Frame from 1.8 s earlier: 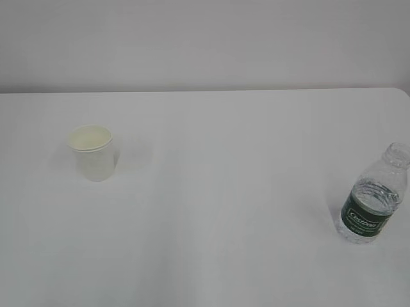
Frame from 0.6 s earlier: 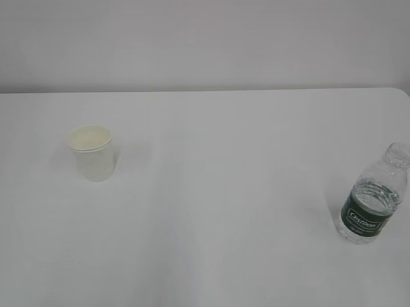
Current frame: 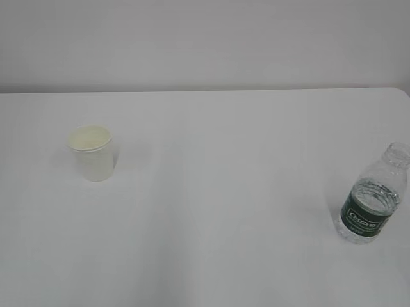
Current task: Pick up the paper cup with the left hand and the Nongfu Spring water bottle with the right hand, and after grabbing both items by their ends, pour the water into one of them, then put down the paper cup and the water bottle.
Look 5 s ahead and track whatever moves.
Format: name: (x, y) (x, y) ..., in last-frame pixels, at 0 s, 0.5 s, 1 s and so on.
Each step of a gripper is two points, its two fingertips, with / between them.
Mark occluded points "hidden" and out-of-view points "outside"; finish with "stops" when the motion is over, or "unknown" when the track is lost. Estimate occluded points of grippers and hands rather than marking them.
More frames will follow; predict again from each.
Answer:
robot's left gripper: outside outside outside outside outside outside outside outside outside outside/(15, 104) outside/(29, 115)

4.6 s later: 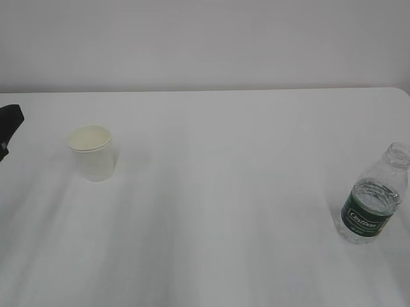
robot's left gripper: outside/(15, 107) (4, 115)/(35, 115) (22, 126)/(51, 126) (26, 166)/(53, 167) (27, 168)/(55, 169) (27, 168)/(55, 169) (27, 168)/(55, 169) (28, 168)/(55, 169) (29, 168)/(56, 169) (29, 168)/(56, 169) (32, 176)/(59, 178)
robot's right gripper: outside outside outside (398, 192)/outside (366, 203)/(403, 200) (375, 211)/outside (370, 229)/(408, 226) (363, 233)/(400, 229) (353, 228)/(394, 224) (341, 219)/(381, 215) (336, 205)/(374, 202)

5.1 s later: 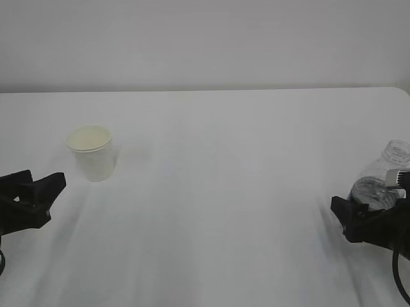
clear water bottle with green label: (375, 192) (374, 189) (372, 186) (371, 184) (369, 184) (372, 162) (369, 154) stops
robot's left gripper: (32, 177)/(59, 178) (32, 177)/(59, 178) (32, 177)/(59, 178) (32, 177)/(59, 178) (31, 180)/(58, 181) (29, 182)/(56, 183) (32, 167)/(61, 167) (52, 165)/(88, 164) (61, 162)/(90, 161) (67, 171)/(99, 172) (77, 163)/(108, 166)
robot's right gripper: (335, 206)/(374, 203) (336, 202)/(370, 199) (339, 201)/(367, 199) (341, 202)/(366, 198) (340, 203)/(364, 198) (341, 174)/(365, 168) (334, 173)/(358, 164) stops

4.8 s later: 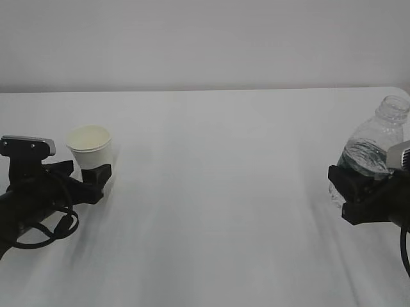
white paper cup: (93, 153) (96, 150) (99, 147) (101, 144) (102, 141) (114, 135) (142, 135) (176, 161) (220, 178) (244, 187) (248, 194)
clear water bottle with green label: (368, 154) (368, 154) (368, 154) (368, 154) (368, 154) (368, 154) (368, 154) (368, 154) (374, 160) (378, 163) (379, 161)
robot's left gripper: (75, 167)/(107, 170) (80, 159)/(112, 163) (88, 151)/(118, 155) (93, 144)/(123, 147) (96, 142)/(121, 144) (106, 137)/(130, 142) (138, 127)/(159, 139) (176, 159)/(191, 175) (230, 176)/(244, 200) (247, 178)/(261, 201) (255, 194)/(269, 219)
robot's right gripper: (332, 173)/(356, 165) (332, 173)/(356, 165) (332, 173)/(356, 165) (332, 173)/(356, 165) (332, 173)/(356, 165) (332, 173)/(356, 165) (333, 173)/(356, 164) (333, 173)/(357, 165) (334, 179)/(358, 170) (346, 181)/(372, 170) (350, 190)/(376, 180)

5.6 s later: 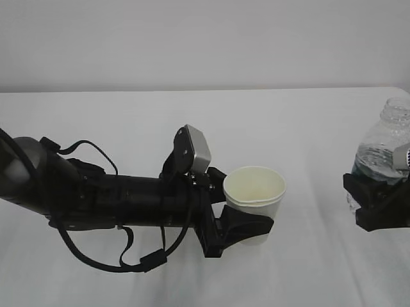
white paper cup: (254, 203) (254, 206) (260, 189) (279, 188) (287, 196) (291, 199) (290, 198) (290, 197) (292, 199) (294, 200) (295, 201)
clear water bottle with green label: (379, 159) (379, 145) (378, 121) (376, 123) (373, 129) (370, 133) (369, 136) (367, 138) (366, 137) (364, 133) (363, 129)
robot's left gripper: (255, 198)/(269, 223) (254, 200)/(268, 226) (260, 182)/(274, 207) (278, 179)/(293, 206) (281, 184)/(296, 213) (289, 192)/(305, 221) (289, 190)/(305, 218) (289, 190)/(305, 218) (290, 191)/(306, 220) (293, 192)/(308, 221) (293, 193)/(309, 223)
robot's right gripper: (347, 182)/(372, 172) (346, 170)/(372, 159) (351, 146)/(375, 131) (351, 148)/(374, 129) (352, 152)/(372, 129) (354, 156)/(372, 132) (355, 158)/(370, 131) (355, 155)/(367, 126) (355, 151)/(365, 122) (355, 146)/(363, 117) (353, 134)/(360, 104)

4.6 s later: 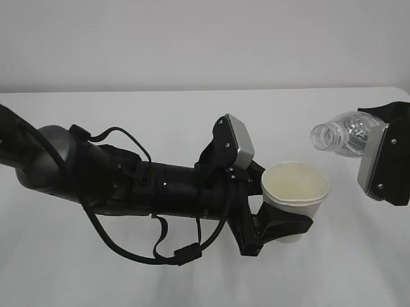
robot's right gripper: (354, 143)/(362, 113) (353, 134)/(359, 104) (352, 131)/(357, 102) (351, 128)/(355, 99) (351, 126)/(355, 96) stops

